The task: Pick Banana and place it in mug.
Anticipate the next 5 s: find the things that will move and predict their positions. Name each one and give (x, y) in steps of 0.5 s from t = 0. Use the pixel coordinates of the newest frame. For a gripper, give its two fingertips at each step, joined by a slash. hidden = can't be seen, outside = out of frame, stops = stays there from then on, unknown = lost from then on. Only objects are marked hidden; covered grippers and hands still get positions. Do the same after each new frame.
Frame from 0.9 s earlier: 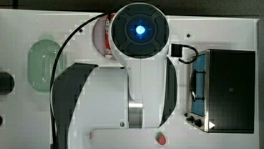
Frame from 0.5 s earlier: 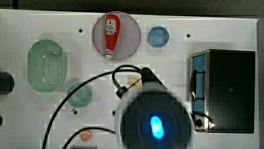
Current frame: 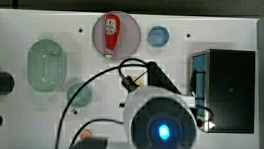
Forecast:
yellow peeled toy banana: (134, 84) hidden hidden (134, 84) hidden hidden hidden (138, 77) hidden (75, 105) (66, 103)
gripper: (151, 108)/(133, 85) (146, 102)/(132, 87) (145, 93)/(129, 83) (146, 93)/(132, 83) (143, 92)/(133, 86) (142, 89)/(136, 85) (144, 90)/(135, 84) (148, 89)/(137, 82) (131, 100)/(121, 92) (76, 105)/(67, 99) (60, 104)/(53, 97)

